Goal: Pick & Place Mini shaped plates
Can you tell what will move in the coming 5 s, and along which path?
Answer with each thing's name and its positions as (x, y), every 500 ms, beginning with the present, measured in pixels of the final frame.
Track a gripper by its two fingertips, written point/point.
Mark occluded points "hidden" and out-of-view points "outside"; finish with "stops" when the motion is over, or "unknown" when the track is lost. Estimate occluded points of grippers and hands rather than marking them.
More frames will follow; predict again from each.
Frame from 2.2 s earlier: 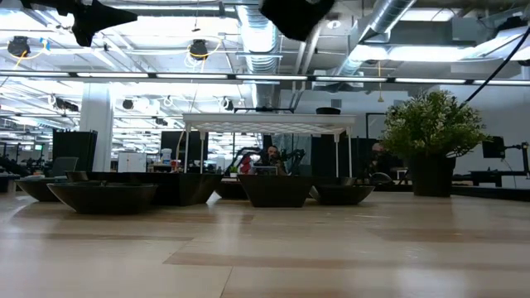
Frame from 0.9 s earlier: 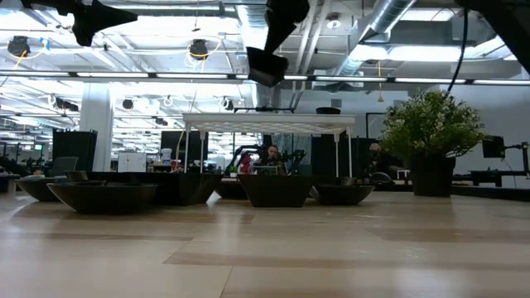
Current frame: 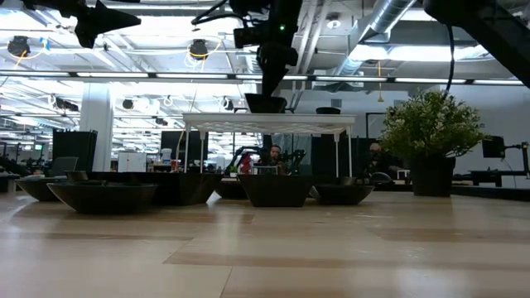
right gripper: (266, 101)/(264, 102) (263, 100)/(262, 101) (265, 105)/(263, 106) (266, 109)/(264, 109) (265, 106)/(263, 106) (266, 97)/(264, 98) (278, 79)/(276, 80) (290, 49)/(288, 50) (298, 24)/(295, 24) (336, 55)/(332, 56) (396, 129)/(389, 131)

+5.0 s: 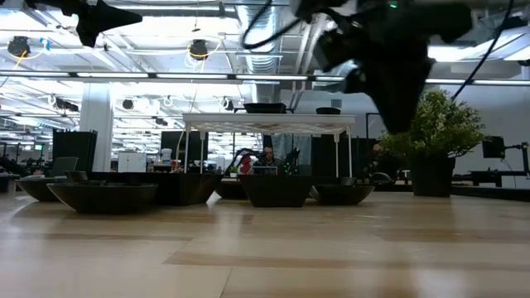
right gripper: (397, 132)/(391, 133) (370, 94)/(366, 95) (382, 120)/(377, 120) (371, 131)/(366, 131) (327, 94)/(322, 93) (296, 72)/(291, 70) (279, 98)/(275, 97) (275, 116)/(270, 114) (271, 132)/(266, 133) (276, 169)/(269, 168) (283, 188)/(276, 185)

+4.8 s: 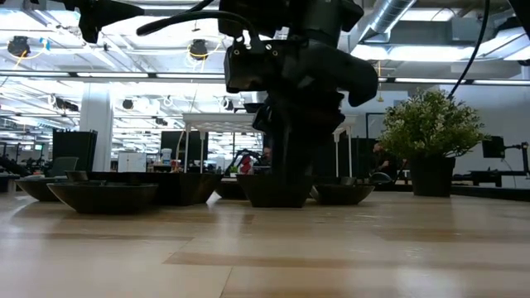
black square mini plate: (276, 190) (276, 190) (272, 179) (254, 115) (248, 47) (240, 12) (255, 22) (268, 56) (258, 88) (257, 105) (261, 108)
right gripper: (286, 190)/(276, 184) (281, 187)/(277, 186) (276, 168)/(272, 169) (254, 100)/(251, 102) (252, 30)/(248, 31) outside (255, 7)/(252, 9) (269, 50)/(267, 52) (257, 82)/(255, 83) (257, 102)/(256, 103) (261, 106)/(259, 107)

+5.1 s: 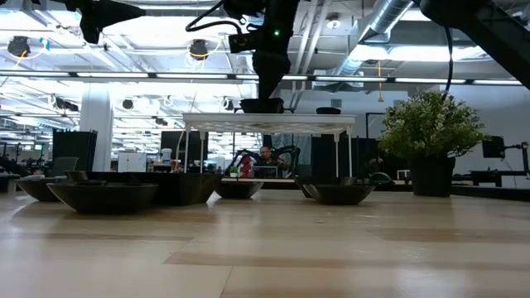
right gripper: (262, 106)/(260, 107) (265, 107)/(263, 108) (267, 102)/(265, 103) (267, 100)/(266, 101) (269, 93)/(267, 94) (279, 68)/(276, 68) (300, 33)/(297, 33) (316, 52)/(313, 52) (336, 99)/(333, 99) (344, 130)/(340, 130) (335, 137)/(330, 137)

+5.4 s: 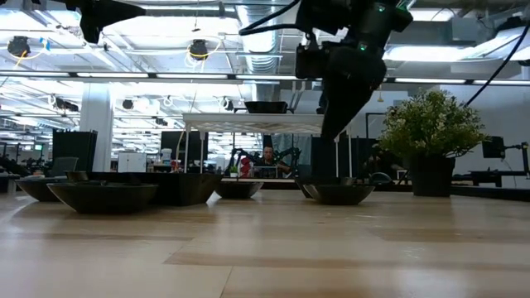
black square mini plate: (325, 188) (325, 188) (325, 188) (325, 188) (325, 188) (325, 188) (325, 188) (326, 188) (326, 188) (326, 188) (310, 154)
black round mini bowl: (340, 195) (340, 195) (340, 195) (340, 195) (340, 195) (340, 195) (342, 195) (352, 195) stops
right gripper: (327, 142)/(322, 142) (321, 145)/(316, 144) (320, 146)/(315, 145) (322, 148)/(316, 148) (319, 165)/(313, 163) (319, 170)/(313, 168) (322, 180)/(317, 177) (325, 185)/(320, 183) (325, 184)/(320, 183) (324, 184)/(320, 183) (308, 143)/(305, 144)

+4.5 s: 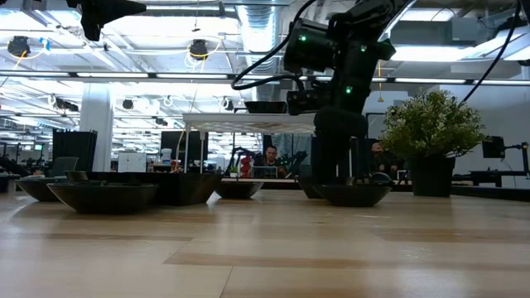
black square mini plate: (326, 188) (310, 154) (296, 120) (288, 99) (273, 69) (258, 36) (269, 64) (262, 92) (262, 93) (264, 98) (266, 99)
right gripper: (324, 184)/(320, 183) (308, 143)/(305, 144) (296, 104)/(292, 104) (289, 79)/(286, 79) (274, 49)/(271, 50) (258, 20)/(255, 22) (267, 57)/(265, 59) (261, 87)/(258, 88) (260, 87)/(257, 88) (262, 92)/(260, 93) (265, 91)/(262, 91)

